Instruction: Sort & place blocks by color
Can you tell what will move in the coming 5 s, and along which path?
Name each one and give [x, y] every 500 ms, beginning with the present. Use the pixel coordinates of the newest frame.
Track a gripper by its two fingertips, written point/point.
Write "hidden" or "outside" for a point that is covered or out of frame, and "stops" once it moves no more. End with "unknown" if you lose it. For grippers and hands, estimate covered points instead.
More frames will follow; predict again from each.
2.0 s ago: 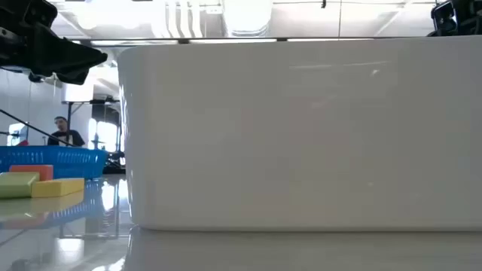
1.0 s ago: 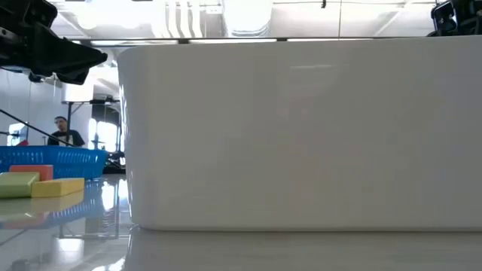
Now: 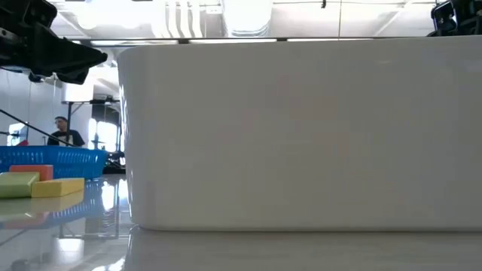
left gripper: [108, 56]/[103, 55] [108, 35]/[102, 30] [102, 0]/[96, 0] [134, 24]/[126, 24] [166, 49]/[155, 48] [180, 82]/[163, 80] [181, 120]/[157, 117] [182, 143]/[154, 139] [185, 164]/[157, 158] [181, 172]/[160, 167] [179, 172]/[161, 168]
right gripper: [413, 53]/[419, 48] [410, 51]/[416, 47] [389, 48]/[396, 42] [393, 64]/[403, 59] [397, 80]/[410, 76] [399, 87]/[413, 83] stops

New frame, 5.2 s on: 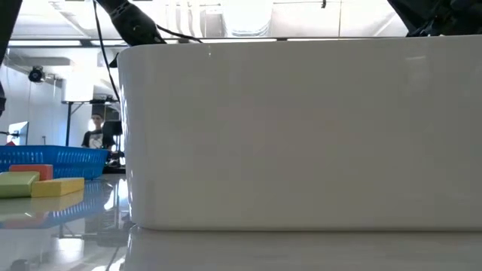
left gripper: [178, 172]/[161, 168] [185, 119]/[169, 117] [224, 76]/[217, 69] [262, 32]/[265, 21] [277, 36]/[285, 22] [277, 70]/[286, 57] [277, 102]/[286, 88] [278, 122]/[287, 109] [274, 117]/[288, 103] [267, 105]/[289, 90] [251, 75]/[266, 63]

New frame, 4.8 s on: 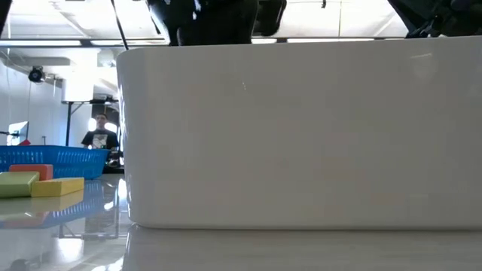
left gripper: [264, 98]/[290, 83] [226, 56]/[228, 46] [201, 50]/[192, 45] [206, 55]/[197, 52] [203, 41]/[196, 39] [200, 32]/[193, 31] [197, 23]/[191, 22] [194, 14]/[188, 14] [188, 19]/[183, 18] [182, 24]/[177, 23] [177, 28]/[172, 26]
right gripper: [398, 84]/[411, 81] [396, 83]/[410, 79] [383, 50]/[393, 47] [358, 7]/[365, 3] [341, 20]/[350, 12] [338, 32]/[352, 27] [335, 44]/[355, 42] [331, 56]/[357, 56] [323, 91]/[350, 91] [315, 126]/[343, 126] [310, 151]/[338, 151]

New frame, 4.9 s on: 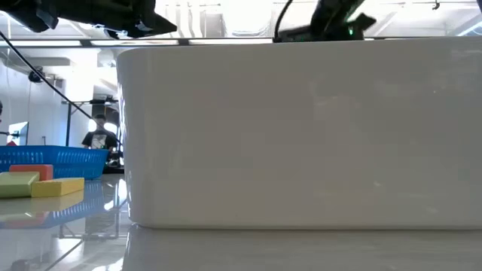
left gripper: [178, 29]/[172, 27] [174, 25]/[170, 19] [171, 21]/[168, 11] [168, 18]/[165, 5] [167, 16]/[164, 4] [166, 15]/[163, 3] [166, 14]/[163, 2] [165, 16]/[163, 4] [167, 33]/[160, 24] [170, 59]/[155, 54] [163, 95]/[141, 91]
right gripper: [309, 154]/[337, 154] [317, 138]/[341, 138] [325, 122]/[345, 122] [335, 110]/[352, 110] [355, 112]/[372, 112] [375, 114]/[393, 114] [376, 136]/[395, 136] [371, 143]/[397, 143] [348, 127]/[374, 127] [312, 101]/[333, 101] [296, 95]/[314, 95]

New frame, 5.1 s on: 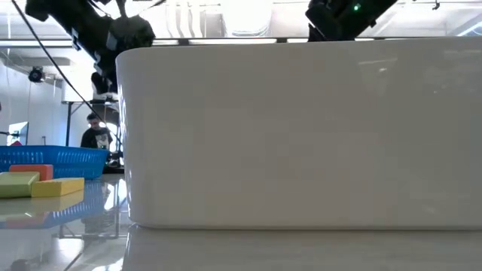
left gripper: [160, 104]/[137, 99] [167, 139]/[142, 135] [170, 163]/[145, 158] [170, 165]/[145, 161] [170, 167]/[146, 163] [170, 168]/[146, 164] [168, 170]/[148, 165] [167, 172]/[151, 168] [165, 172]/[151, 167] [185, 87]/[172, 84] [213, 22]/[203, 17]
right gripper: [295, 96]/[313, 96] [297, 98]/[315, 98] [298, 105]/[316, 105] [297, 105]/[315, 105] [296, 103]/[314, 103] [296, 103]/[314, 103] [296, 103]/[314, 103] [294, 102]/[313, 102] [293, 100]/[311, 100] [285, 65]/[297, 57] [283, 21]/[291, 9]

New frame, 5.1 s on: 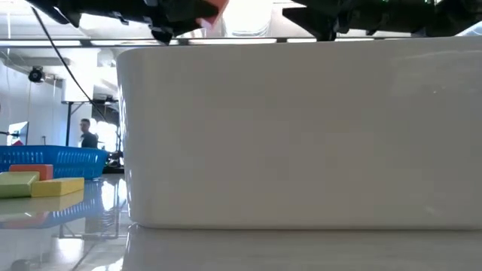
red block: [212, 9] [222, 5] [227, 2] [227, 1] [227, 2] [227, 3] [227, 3] [228, 4] [254, 4] [287, 22] [319, 43]
left gripper: [218, 11]/[209, 6] [225, 5]/[217, 2] [229, 2]/[221, 0] [228, 1]/[220, 0] [228, 1]/[220, 0] [228, 2]/[221, 0] [229, 2]/[221, 0] [230, 3]/[222, 0] [220, 24]/[217, 13] [202, 27]/[201, 16] [193, 27]/[193, 16]
right gripper: [282, 12]/[291, 0] [264, 5]/[271, 0] [255, 0]/[262, 0] [261, 0]/[269, 0] [261, 0]/[268, 0] [256, 0]/[263, 0] [238, 0]/[246, 0] [232, 0]/[240, 0] [256, 0]/[264, 0] [278, 22]/[294, 14] [299, 48]/[323, 32]

